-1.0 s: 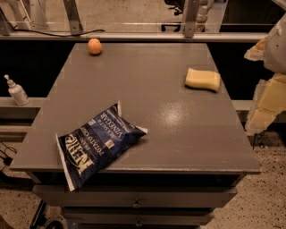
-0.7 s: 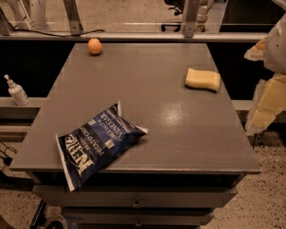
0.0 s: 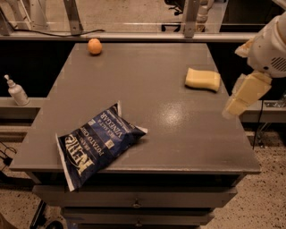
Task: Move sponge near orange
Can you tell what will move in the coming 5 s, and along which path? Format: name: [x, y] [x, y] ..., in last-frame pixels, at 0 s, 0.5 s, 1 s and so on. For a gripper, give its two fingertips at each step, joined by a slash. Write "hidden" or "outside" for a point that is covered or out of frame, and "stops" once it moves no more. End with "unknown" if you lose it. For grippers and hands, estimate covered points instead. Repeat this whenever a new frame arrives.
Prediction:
yellow sponge: [202, 80] [202, 80] [202, 80] [202, 80] [202, 80] [201, 78] [199, 75] [189, 69] [179, 62] [161, 50] [146, 46]
robot gripper: [227, 116]/[236, 52] [219, 105]/[236, 53] [213, 99]/[233, 56] [206, 96]/[228, 61] [199, 92]/[219, 67] [199, 87]/[206, 73] [198, 82]/[203, 71] [189, 75]/[194, 65] [180, 68]/[185, 59] [161, 56]/[165, 47] [147, 52]/[150, 43]

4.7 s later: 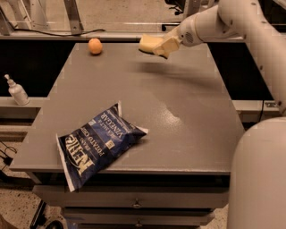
yellow sponge: [155, 46] [142, 47] [130, 47] [124, 48] [117, 49] [116, 51] [116, 52] stops
robot gripper: [155, 51]/[159, 43] [143, 52]/[145, 43] [131, 53]/[132, 44] [124, 54]/[126, 45] [118, 55]/[120, 46] [117, 56]/[119, 47] [117, 57]/[121, 46] [117, 59]/[124, 43] [117, 61]/[127, 41] [133, 56]/[147, 32] [154, 52]/[169, 26]

